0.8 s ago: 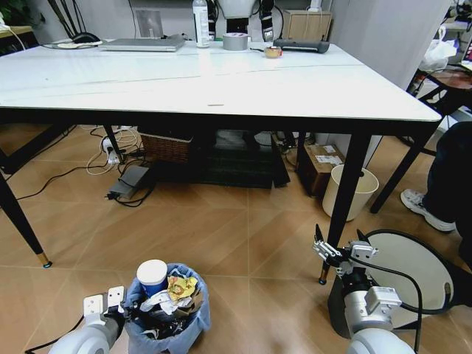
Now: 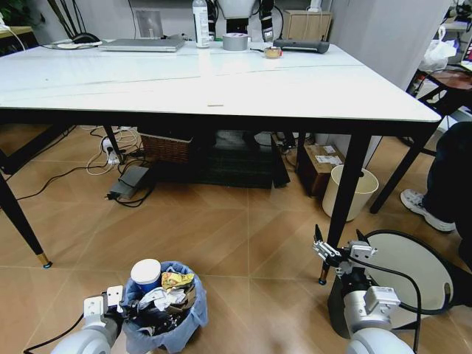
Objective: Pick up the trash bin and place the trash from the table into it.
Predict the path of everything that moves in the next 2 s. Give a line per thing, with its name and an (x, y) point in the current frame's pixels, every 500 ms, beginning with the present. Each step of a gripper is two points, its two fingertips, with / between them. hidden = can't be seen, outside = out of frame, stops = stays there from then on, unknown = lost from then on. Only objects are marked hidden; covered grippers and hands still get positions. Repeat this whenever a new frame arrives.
robot's left gripper: (128, 300)/(139, 298) (121, 302)/(147, 297) (116, 295)/(148, 290) (118, 256)/(151, 256) (128, 225)/(163, 231)

